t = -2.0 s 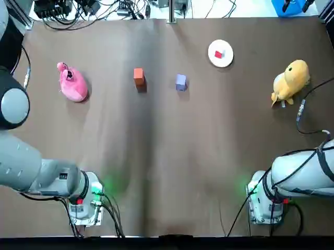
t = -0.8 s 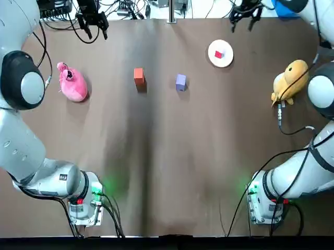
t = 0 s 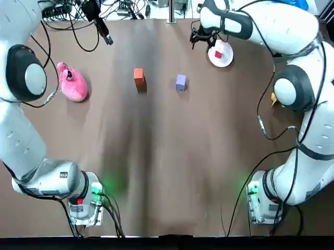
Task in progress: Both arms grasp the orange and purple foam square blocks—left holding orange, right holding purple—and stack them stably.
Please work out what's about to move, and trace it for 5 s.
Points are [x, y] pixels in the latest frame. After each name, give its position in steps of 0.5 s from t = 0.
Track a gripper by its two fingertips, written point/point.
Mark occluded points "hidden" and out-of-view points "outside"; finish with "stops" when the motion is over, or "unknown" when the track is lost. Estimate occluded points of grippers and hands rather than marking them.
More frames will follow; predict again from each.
left gripper: [109, 44]/[112, 43] [112, 53]/[119, 48] [118, 61]/[126, 52] [126, 71]/[131, 57] [129, 72]/[133, 58] [131, 78]/[135, 62] [133, 80]/[136, 65] [134, 82]/[137, 66] [135, 83]/[138, 67] [136, 84]/[139, 69] [138, 86]/[140, 71]
right gripper: [193, 49]/[207, 53] [182, 64]/[196, 68] [178, 68]/[191, 75] [177, 72]/[188, 81] [181, 70]/[188, 82] [186, 68]/[188, 81] [185, 69]/[186, 82] [183, 72]/[182, 85] [182, 76]/[181, 88] [182, 76]/[181, 86] [182, 75]/[181, 84]

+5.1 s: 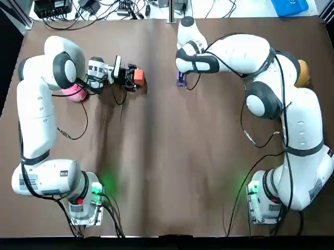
orange foam block: [139, 78] [142, 77] [152, 76] [169, 78] [171, 81] stops
purple foam block: [181, 79] [182, 72] [183, 69] [182, 70] [181, 65] [176, 69] [173, 74] stops
left gripper: [139, 86]/[140, 72] [143, 83]/[144, 74] [154, 82]/[155, 73] [170, 84]/[171, 75] [173, 87]/[174, 78] stops
right gripper: [182, 74]/[181, 83] [182, 68]/[182, 76] [183, 66]/[183, 74] [183, 66]/[182, 74] [181, 61]/[181, 69] [177, 65]/[176, 73] [174, 70]/[173, 78] [174, 71]/[174, 79] stops

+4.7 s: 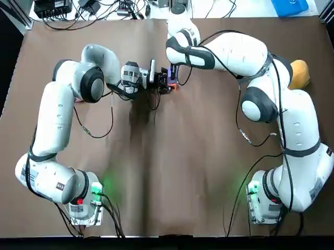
left gripper: [174, 88]/[174, 79] [174, 88]/[174, 79] [174, 88]/[174, 79] [174, 88]/[174, 79] [173, 89]/[174, 76] [172, 91]/[173, 73] [171, 91]/[173, 73] [167, 88]/[168, 71] [158, 82]/[160, 65] [145, 69]/[147, 51] [137, 62]/[139, 48]
right gripper: [173, 71]/[173, 80] [174, 73]/[173, 82] [174, 73]/[173, 82] [174, 73]/[174, 83] [175, 70]/[174, 83] [175, 68]/[174, 81] [175, 62]/[175, 76] [192, 45]/[197, 57] [220, 21]/[236, 29] outside [275, 8]/[295, 7]

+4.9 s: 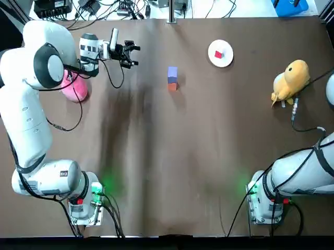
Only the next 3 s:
left gripper: [138, 64]/[140, 48] [129, 55]/[131, 47] [116, 48]/[119, 44] [95, 40]/[103, 41] outside outside outside

